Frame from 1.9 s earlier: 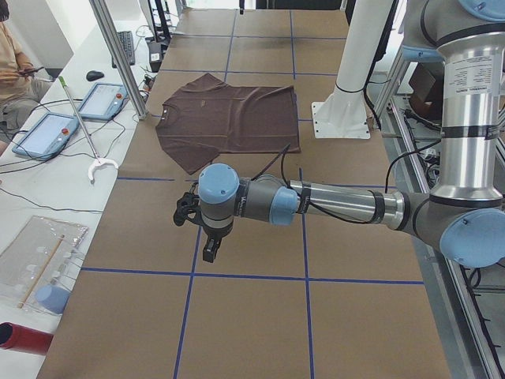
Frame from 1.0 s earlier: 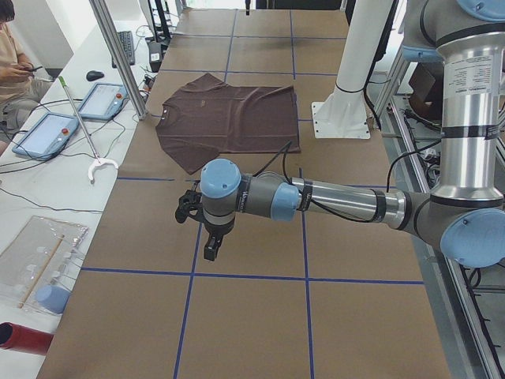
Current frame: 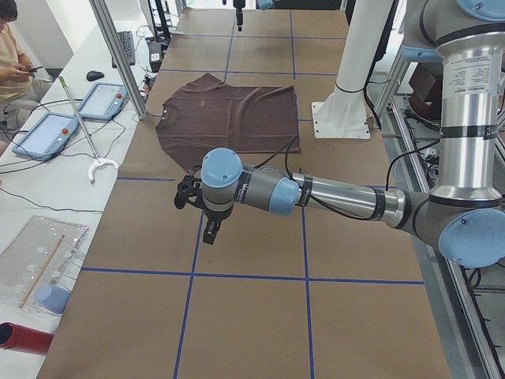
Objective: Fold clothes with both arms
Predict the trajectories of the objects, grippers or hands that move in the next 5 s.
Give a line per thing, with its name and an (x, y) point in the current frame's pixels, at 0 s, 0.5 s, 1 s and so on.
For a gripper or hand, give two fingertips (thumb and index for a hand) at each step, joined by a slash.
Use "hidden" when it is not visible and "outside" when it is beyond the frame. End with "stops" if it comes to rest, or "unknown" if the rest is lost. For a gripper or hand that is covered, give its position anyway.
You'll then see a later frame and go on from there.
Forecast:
robot's left gripper: (211, 238)/(221, 212) (209, 224)/(221, 199) (210, 228)/(222, 202) (211, 228)/(222, 202) (211, 228)/(222, 203) (211, 228)/(222, 202) (210, 228)/(222, 202) (211, 228)/(222, 202) (211, 226)/(222, 201) (204, 213)/(215, 188) (199, 168)/(205, 148)
robot's right gripper: (242, 32)/(240, 27) (219, 57)/(223, 51) (210, 73)/(216, 68) (205, 76)/(209, 71) (205, 76)/(209, 71) (206, 77)/(210, 72) (207, 75)/(208, 75) (204, 76)/(204, 76) (199, 88)/(200, 87) (195, 92)/(200, 89) (198, 79)/(207, 74)

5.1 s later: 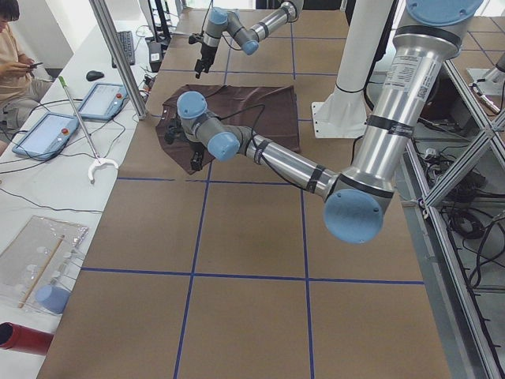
human hand on the left: (28, 66)/(33, 69) outside outside outside outside outside (17, 125)/(20, 131) (28, 108)/(33, 112) (31, 98)/(37, 102) (28, 95)/(34, 98) (23, 80)/(26, 81)
human hand on the right: (30, 62)/(35, 66) (26, 77)/(30, 82) (22, 93)/(25, 99) (18, 108)/(21, 115) (19, 108)/(22, 115) (21, 106)/(23, 114) (26, 101)/(28, 109) (44, 83)/(47, 89) (52, 74)/(57, 78) (54, 71)/(60, 75) (45, 58)/(48, 61)
robot's left gripper: (197, 163)/(202, 144) (183, 172)/(185, 156) (186, 175)/(187, 162) (189, 174)/(190, 167) (189, 165)/(189, 164) (190, 143)/(190, 143) (192, 133)/(192, 133) (193, 132)/(192, 130) (215, 126)/(213, 113) (225, 122)/(223, 109) (226, 123)/(224, 109)
robot's right gripper: (202, 75)/(209, 70) (206, 65)/(213, 60) (208, 64)/(214, 59) (208, 64)/(215, 59) (208, 64)/(215, 60) (209, 65)/(216, 61) (210, 65)/(217, 61) (213, 66)/(219, 62) (235, 67)/(240, 64) (266, 80)/(272, 77) (281, 89)/(286, 85)

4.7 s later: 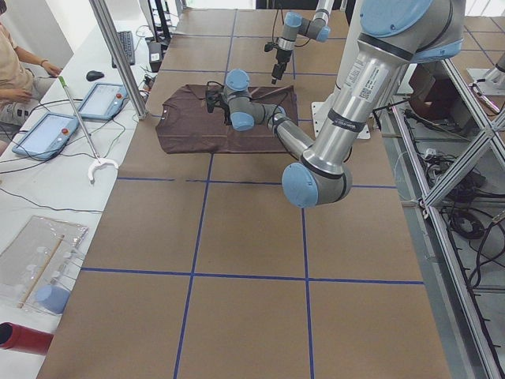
human hand on the left: (27, 93)/(32, 96) (21, 72)/(23, 72) (15, 50)/(13, 47) (18, 44)/(15, 39) (26, 49)/(21, 43) outside outside outside (53, 28)/(57, 24) (80, 48)/(84, 48) (89, 51)/(94, 53)
human hand on the right: (54, 70)/(61, 74) (39, 51)/(40, 54) (23, 31)/(19, 33) (17, 22)/(10, 23) (18, 20)/(11, 20) (18, 13)/(12, 12) (27, 13)/(23, 11) (46, 18)/(48, 17) (65, 23)/(72, 23) (84, 42)/(89, 45) (92, 48)/(95, 53)
robot's left gripper: (226, 122)/(224, 109) (226, 123)/(224, 110) (226, 123)/(224, 109) (226, 123)/(224, 110) (226, 124)/(224, 110) (226, 123)/(224, 110) (229, 127)/(227, 114) (255, 137)/(252, 124) (281, 148)/(277, 136) (293, 151)/(289, 141) (297, 153)/(294, 145)
robot's right gripper: (274, 85)/(279, 81) (282, 90)/(287, 86) (285, 91)/(290, 87) (288, 91)/(292, 87) (290, 91)/(293, 87) (291, 90)/(292, 89) stops

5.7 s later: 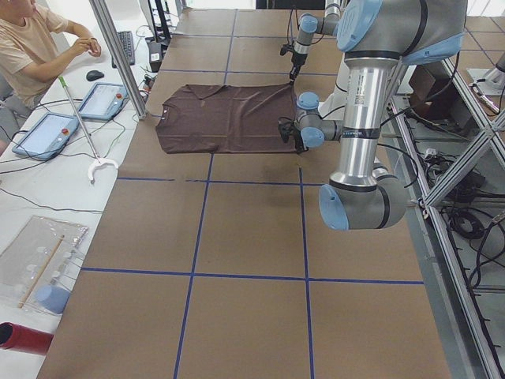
dark brown T-shirt: (228, 119) (230, 118) (231, 117) (231, 118) (230, 119) (223, 120) (214, 121) stops
human hand on the left: (86, 42)/(92, 44) (91, 44)/(97, 45) (96, 46)/(102, 47) (99, 46)/(105, 47) (99, 46)/(105, 47) (99, 45)/(105, 46) (99, 44)/(105, 44) (98, 44)/(103, 44) (96, 44)/(101, 44) stops
human hand on the right: (92, 47)/(95, 53) (95, 45)/(99, 50) (98, 43)/(102, 48) (100, 42)/(105, 46) stops
robot's left gripper: (298, 154)/(296, 148) (297, 146)/(297, 146) (300, 137)/(300, 136) (304, 130)/(304, 130) (298, 120)/(298, 120) (242, 125)/(242, 125) (206, 139)/(205, 139) (194, 143)/(194, 142) (190, 145)/(190, 145) (190, 146)/(189, 140) (190, 147)/(189, 139)
robot's right gripper: (292, 86)/(292, 86) (292, 86)/(292, 85) (294, 82)/(294, 82) (297, 78)/(297, 78) (289, 74)/(289, 74) (251, 76)/(251, 76) (216, 75)/(216, 75) (204, 81)/(204, 81) (201, 81)/(201, 81) (197, 82)/(200, 78) (212, 81)/(218, 76)

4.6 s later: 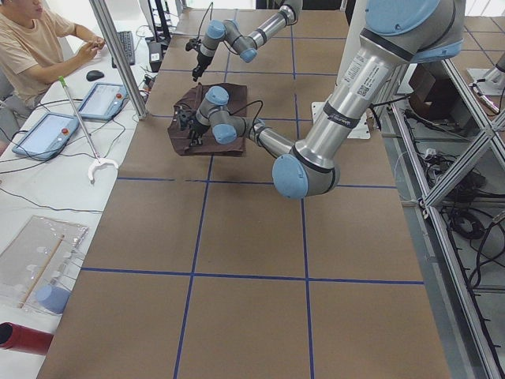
dark brown T-shirt: (211, 121) (211, 121) (211, 121) (211, 121) (213, 120) (230, 112) (245, 107) (257, 105) (265, 104) stops
robot's left gripper: (190, 146)/(189, 139) (190, 147)/(189, 139) (191, 149)/(190, 142) (191, 150)/(191, 142) (192, 150)/(191, 143) (192, 147)/(191, 139) (201, 131)/(200, 123) (222, 117)/(220, 109) (248, 128)/(245, 119) (260, 137)/(256, 128) (261, 143)/(256, 134)
robot's right gripper: (196, 81)/(200, 77) (217, 81)/(222, 77) (237, 88)/(242, 83) (241, 90)/(247, 85) (246, 91)/(247, 91) (265, 81)/(265, 81) (304, 76)/(304, 76) (303, 76)/(306, 72) (269, 66)/(276, 64) (254, 65)/(262, 63) (253, 66)/(261, 64)

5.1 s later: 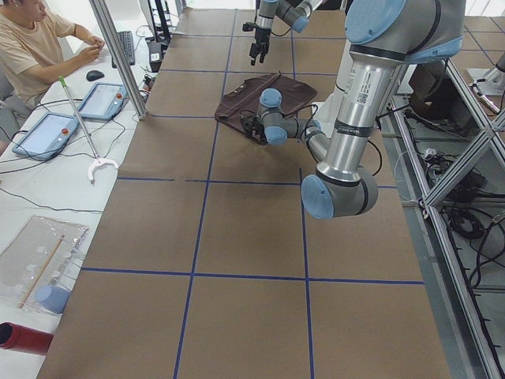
dark brown T-shirt: (265, 104) (265, 104) (265, 104) (253, 110) (237, 118) (229, 122) stops
human hand on the left: (95, 47)/(100, 47) (96, 48)/(101, 49) (97, 49)/(103, 51) (70, 51)/(71, 52) (35, 53)/(30, 54) (20, 52)/(13, 54) (19, 50)/(11, 51) (20, 49)/(13, 49) stops
robot's left gripper: (261, 144)/(256, 135) (260, 146)/(256, 138) (256, 142)/(256, 141) (230, 147)/(230, 147) (188, 136)/(188, 136) (172, 134)/(172, 132) (183, 142)/(181, 131) (186, 144)/(184, 133) (186, 143)/(184, 132) (186, 142)/(184, 131) (187, 139)/(185, 128)
robot's right gripper: (253, 67)/(261, 64) (254, 67)/(261, 65) (253, 67)/(261, 65) (253, 67)/(261, 65) (251, 67)/(259, 65) (246, 75)/(254, 73) (252, 100)/(258, 96) (269, 113)/(270, 105) (276, 113)/(275, 103) (276, 104)/(273, 93) (274, 102)/(272, 92)

